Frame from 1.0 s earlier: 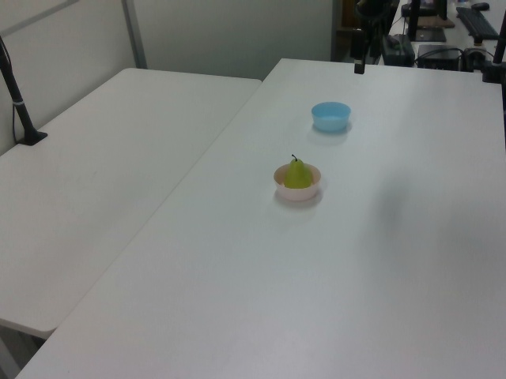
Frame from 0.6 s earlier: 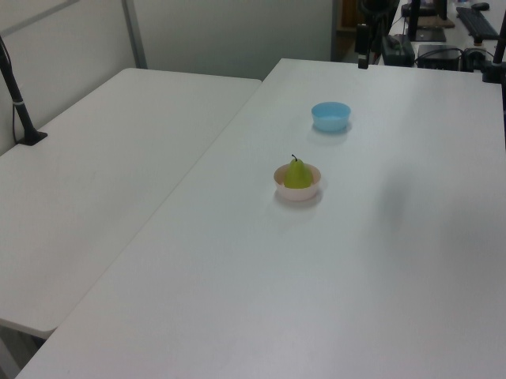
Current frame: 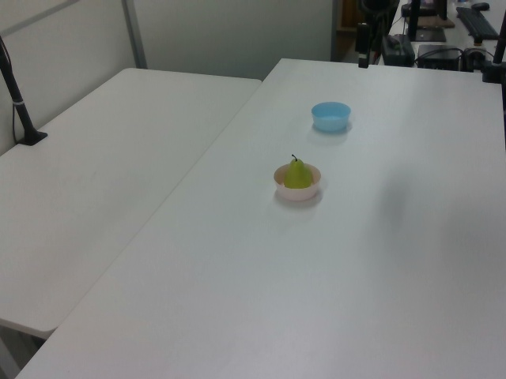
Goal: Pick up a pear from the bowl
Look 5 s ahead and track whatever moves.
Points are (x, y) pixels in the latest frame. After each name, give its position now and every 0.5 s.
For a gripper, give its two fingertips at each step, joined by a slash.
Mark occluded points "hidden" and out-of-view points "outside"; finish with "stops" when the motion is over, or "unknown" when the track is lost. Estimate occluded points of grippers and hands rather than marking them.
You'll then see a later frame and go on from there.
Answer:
green pear: (298, 176) (298, 176) (298, 176) (298, 176) (298, 176) (298, 176) (298, 176) (297, 175) (302, 152) (312, 122) (321, 105)
gripper: (376, 52)/(364, 67) (362, 63)/(350, 77) (322, 116)/(313, 134) (303, 154)/(295, 174) (300, 160)/(292, 180) (299, 163)/(293, 183) (299, 168)/(293, 185) (297, 165)/(292, 183) (302, 145)/(297, 162) (314, 111)/(307, 127) (325, 95)/(317, 108)

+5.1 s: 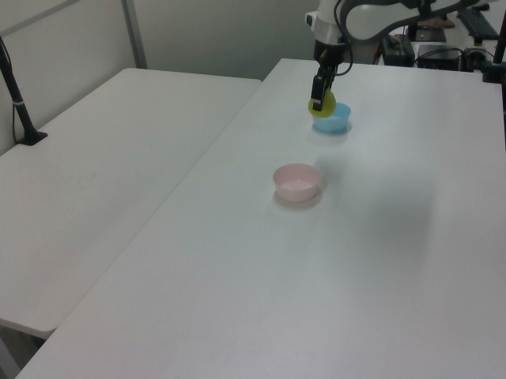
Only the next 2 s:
green pear: (322, 103) (311, 132) (308, 144) stops
gripper: (325, 96)/(317, 109) (314, 125)/(307, 140) (311, 137)/(304, 151) (309, 117)/(300, 135) (340, 76)/(331, 92)

